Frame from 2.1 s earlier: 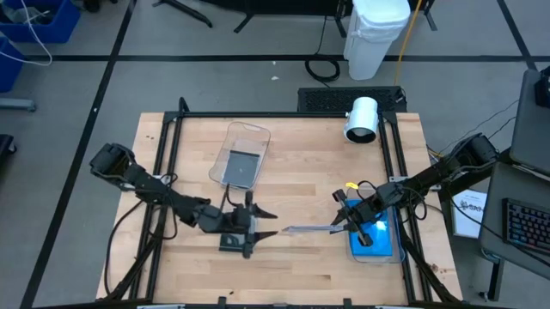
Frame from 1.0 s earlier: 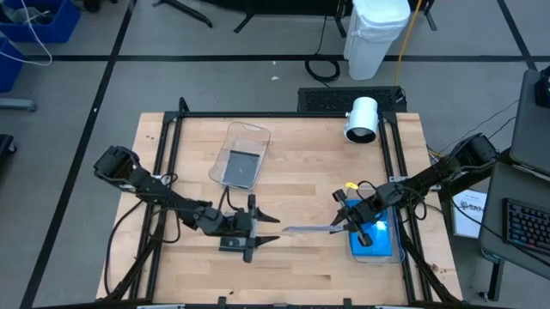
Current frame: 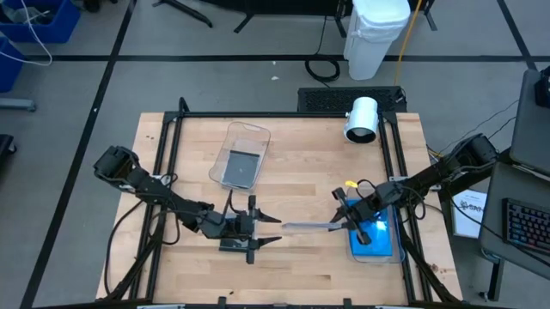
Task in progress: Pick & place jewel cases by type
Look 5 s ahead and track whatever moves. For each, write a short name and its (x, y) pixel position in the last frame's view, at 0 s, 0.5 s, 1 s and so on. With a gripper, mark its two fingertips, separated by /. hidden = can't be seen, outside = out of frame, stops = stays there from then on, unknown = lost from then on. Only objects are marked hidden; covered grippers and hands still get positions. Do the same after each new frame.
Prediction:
dark jewel case: (312, 226) (311, 224) (311, 224) (311, 224) (311, 224) (311, 224) (310, 224) (304, 221) (282, 202) (259, 183) (242, 168)
robot's left gripper: (283, 221)/(284, 237) (285, 211)/(286, 226) (292, 211)/(293, 226) (286, 218)/(286, 234) (287, 212)/(289, 227) (287, 212)/(289, 227) (287, 222)/(287, 225) (283, 221)/(283, 224) (251, 196)/(252, 199) (226, 165)/(227, 167) (222, 159)/(223, 160)

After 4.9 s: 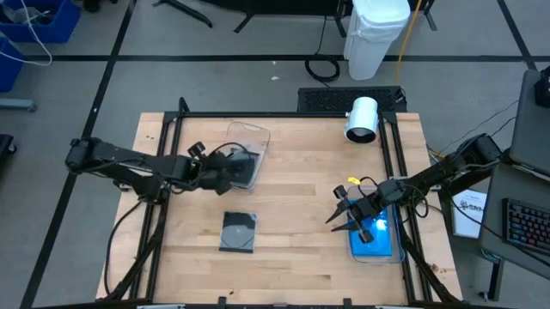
dark jewel case: (242, 168) (242, 166) (243, 163) (244, 169) (242, 195) (242, 201) (242, 197) (242, 189) (242, 182) (242, 177) (242, 176)
dark jewel case: (237, 232) (237, 232) (237, 232) (236, 239) (232, 264) (230, 270) stops
clear plastic container: (240, 155) (240, 155) (240, 155) (240, 163) (238, 195) (237, 203) (237, 199) (237, 189) (237, 182) (238, 177) (238, 176)
dark jewel case: (241, 169) (240, 169) (240, 168) (240, 177) (239, 208) (238, 216) (239, 212) (240, 201) (241, 193) (241, 187) (242, 186)
robot's left gripper: (221, 159)/(222, 161) (225, 163)/(228, 168) (224, 160)/(231, 169) (232, 172)/(238, 179) (237, 218)/(238, 226) (241, 227)/(241, 228) (234, 256)/(234, 256) (248, 241)/(248, 241) (252, 215)/(252, 215) (251, 251)/(251, 252) (227, 280)/(227, 280)

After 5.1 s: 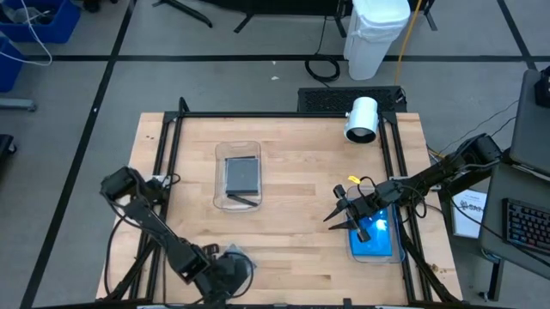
dark jewel case: (230, 269) (235, 267) (248, 253) (259, 242) (260, 242) (264, 242) (272, 242) (271, 243) (265, 242) stops
robot's left gripper: (224, 280)/(224, 280) (230, 270)/(230, 270) (253, 248)/(253, 248) (267, 242)/(267, 242) (238, 253)/(238, 253) (230, 242)/(230, 242) (256, 234)/(256, 234) (261, 236)/(261, 237) (246, 246)/(246, 246) (262, 245)/(262, 245) (238, 246)/(238, 246)
robot's right gripper: (327, 228)/(323, 221) (327, 228)/(323, 221) (327, 228)/(323, 221) (327, 228)/(323, 221) (327, 228)/(323, 221) (325, 230)/(322, 223) (321, 242)/(318, 235) (294, 256)/(291, 251) (289, 245)/(286, 241) (287, 248)/(284, 244) (286, 248)/(281, 241)

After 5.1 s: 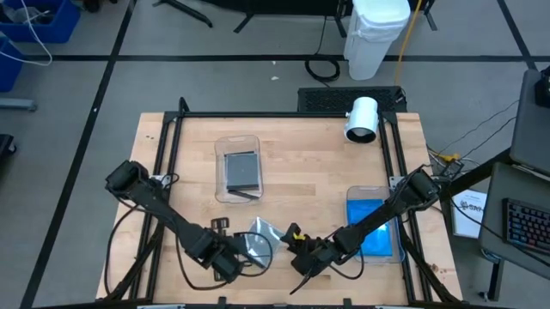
dark jewel case: (261, 242) (260, 243) (263, 238) (264, 232) (262, 232) (276, 225) (284, 221) (285, 222) (286, 232) (287, 240) (289, 244)
robot's left gripper: (232, 247)/(232, 247) (230, 241)/(230, 242) (247, 241)/(247, 242) (251, 239)/(251, 240) (251, 242)/(251, 242) (257, 236)/(257, 237) (255, 239)/(255, 241) (259, 221)/(259, 223) (261, 218)/(261, 220) (258, 228)/(259, 230) (261, 219)/(262, 221)
robot's right gripper: (286, 248)/(280, 240) (282, 247)/(275, 240) (288, 241)/(281, 234) (281, 235)/(274, 229) (278, 231)/(272, 225) (268, 253)/(263, 245) (275, 242)/(271, 234) (293, 220)/(291, 210) (301, 219)/(300, 209) (301, 264)/(297, 254) (304, 272)/(298, 263)

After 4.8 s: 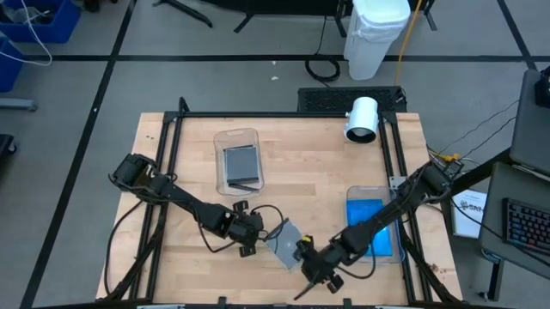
robot's left gripper: (258, 228)/(259, 230) (267, 211)/(268, 213) (266, 216)/(267, 218) (267, 222)/(268, 223) (268, 223)/(269, 224) (268, 223)/(269, 225) (270, 226)/(271, 227) (272, 229)/(273, 231) stops
robot's right gripper: (308, 278)/(302, 269) (306, 260)/(301, 250) (307, 253)/(301, 243) (303, 246)/(298, 236) (296, 243)/(292, 235) (294, 242)/(291, 233) (290, 234)/(288, 225) (290, 235)/(288, 226) (294, 244)/(292, 237) (294, 242)/(294, 241) (299, 246)/(299, 246)

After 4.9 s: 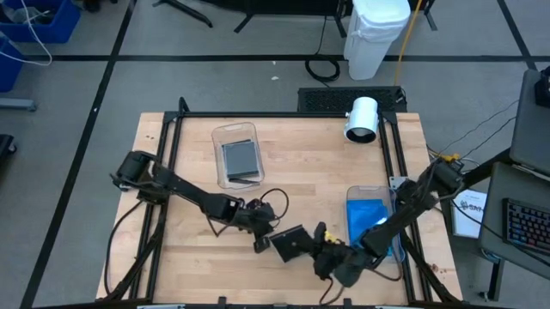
dark jewel case: (292, 243) (300, 227) (278, 179) (251, 166) (240, 163) (240, 164) (241, 167) stops
robot's left gripper: (274, 229)/(275, 231) (266, 227)/(267, 229) (247, 216)/(248, 219) (242, 209)/(242, 211) (238, 211)/(238, 212) (237, 207)/(237, 207) (237, 205)/(237, 207) (236, 205)/(237, 207) (230, 204)/(230, 205) (213, 198)/(213, 199) (230, 212)/(230, 212)
robot's right gripper: (297, 245)/(297, 245) (309, 230)/(309, 230) (287, 181)/(287, 181) (252, 160)/(252, 160) (244, 154)/(244, 154) (241, 158)/(242, 148) (235, 161)/(235, 148) (233, 160)/(232, 148) (245, 179)/(239, 167) (291, 177)/(286, 162) (341, 161)/(342, 147)

